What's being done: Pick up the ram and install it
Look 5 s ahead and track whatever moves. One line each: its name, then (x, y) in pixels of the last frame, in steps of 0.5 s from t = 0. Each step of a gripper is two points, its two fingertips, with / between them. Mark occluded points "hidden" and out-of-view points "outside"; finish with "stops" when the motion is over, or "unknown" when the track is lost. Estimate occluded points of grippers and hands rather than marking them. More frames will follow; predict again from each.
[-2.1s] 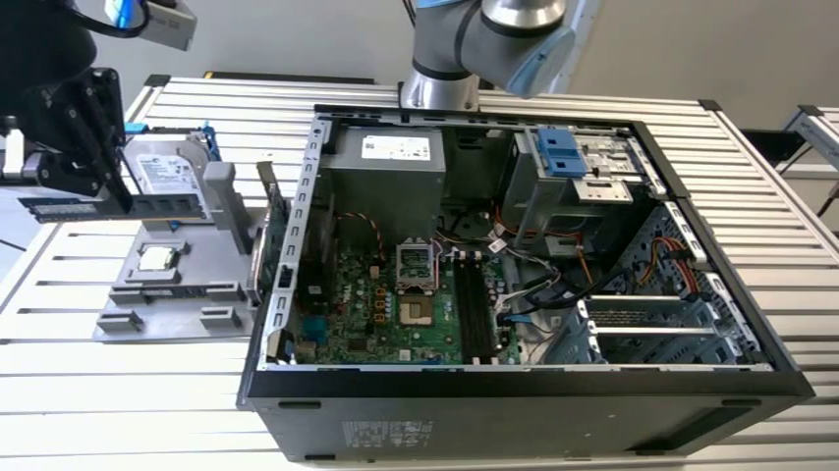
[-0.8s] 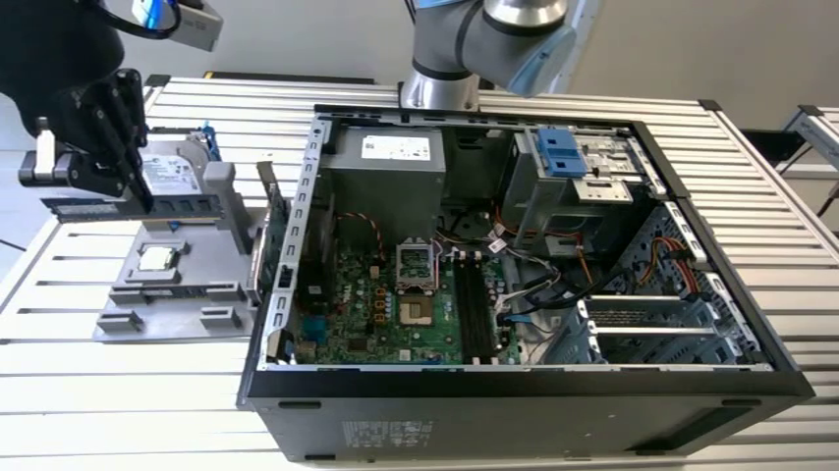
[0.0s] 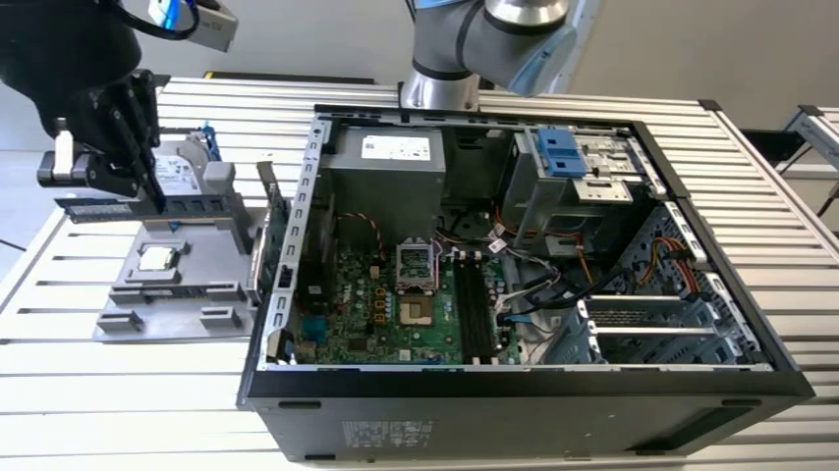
RAM stick: (145, 208) (152, 208) (160, 208) (166, 208) (174, 208) (184, 208) (199, 209) (214, 209) (218, 209) stops
gripper: (153, 208)/(153, 208) (160, 208)/(160, 208) (167, 208)/(167, 208) (175, 208)/(175, 208) (181, 208)/(181, 208) (188, 208)/(188, 208) (195, 209)/(195, 209) (218, 209)/(218, 209) (225, 209)/(225, 209) stops

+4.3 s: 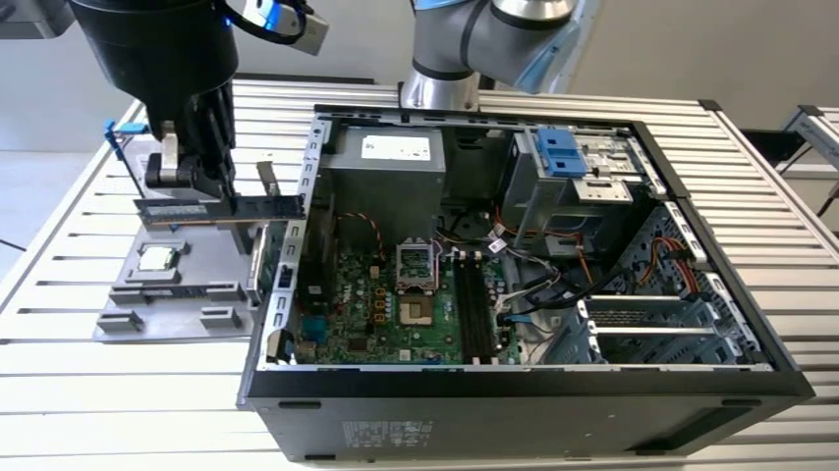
RAM stick: (220, 209) (222, 209) (225, 209) (227, 209) (229, 209) (235, 209) (242, 209) (249, 209) (255, 209) (260, 210) (266, 211)
gripper: (226, 209)/(226, 209) (226, 209)/(226, 209) (227, 209)/(227, 209) (229, 209)/(229, 209) (236, 209)/(236, 209) (243, 209)/(243, 209) (251, 209)/(251, 209) (258, 209)/(258, 209) (263, 209)/(263, 209) (268, 210)/(268, 210) (272, 210)/(272, 210)

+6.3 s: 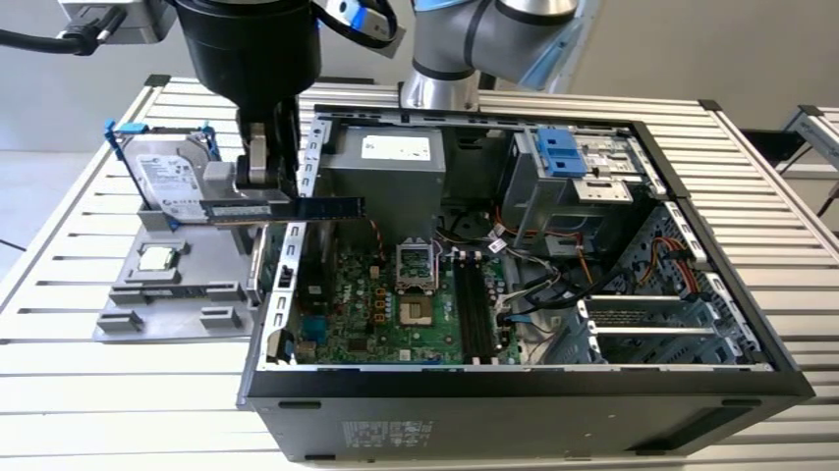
RAM stick: (283, 211) (289, 211) (295, 211) (301, 211) (307, 211) (315, 211) (323, 211) (332, 211) (341, 211) (349, 211) (357, 211)
gripper: (289, 210)/(289, 210) (294, 210)/(294, 210) (297, 210)/(297, 210) (301, 210)/(301, 210) (310, 210)/(310, 210) (319, 210)/(319, 210) (327, 210)/(327, 210) (336, 210)/(336, 210) (344, 210)/(344, 210) (353, 210)/(353, 210) (361, 211)/(361, 211)

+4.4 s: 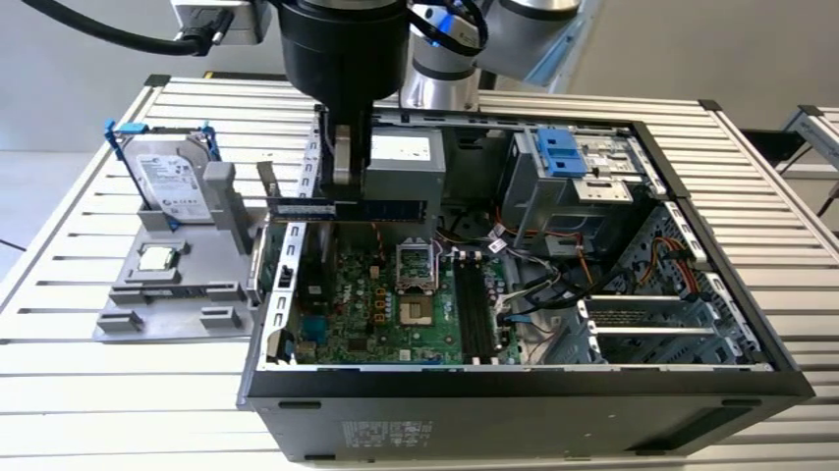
RAM stick: (347, 211) (356, 211) (363, 211) (372, 211) (381, 211) (390, 211) (399, 211) (408, 211) (418, 211) (427, 211) (436, 211)
gripper: (351, 210)/(351, 210) (359, 211)/(359, 211) (367, 211)/(367, 211) (375, 211)/(375, 211) (383, 211)/(383, 211) (392, 211)/(392, 211) (402, 211)/(402, 211) (412, 211)/(412, 211) (422, 211)/(422, 211) (431, 211)/(431, 211) (439, 212)/(439, 212)

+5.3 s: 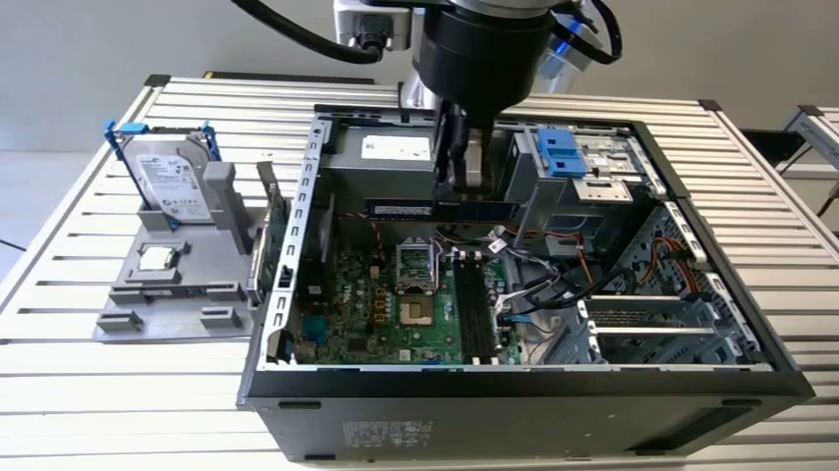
RAM stick: (442, 211) (451, 211) (461, 212) (471, 212) (477, 212) (484, 212) (490, 212) (497, 212) (503, 212) (510, 212) (517, 212)
gripper: (444, 212)/(444, 212) (454, 212)/(454, 212) (462, 213)/(462, 213) (471, 213)/(471, 213) (478, 214)/(478, 214) (485, 214)/(485, 214) (491, 214)/(491, 214) (497, 214)/(497, 214) (502, 214)/(502, 214) (508, 214)/(508, 214) (514, 214)/(514, 214)

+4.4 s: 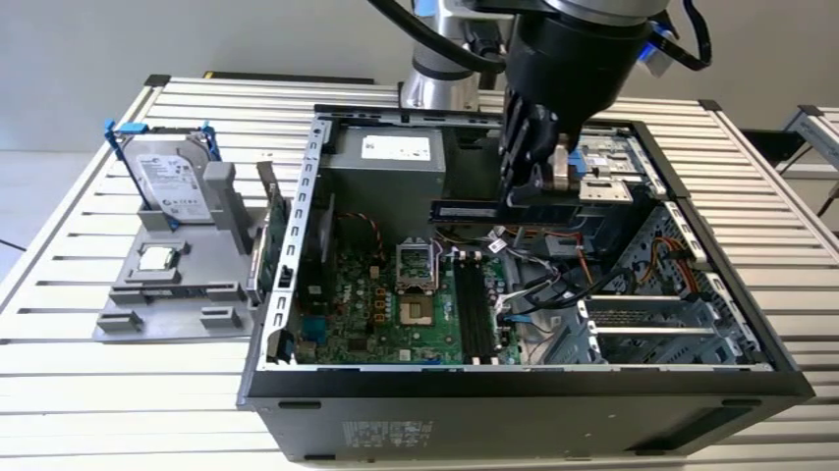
RAM stick: (509, 212) (515, 212) (521, 212) (527, 212) (533, 212) (539, 212) stops
gripper: (507, 214)/(507, 214) (512, 214)/(512, 214) (518, 214)/(518, 214) (523, 214)/(523, 214) (528, 214)/(528, 214) (533, 214)/(533, 214) stops

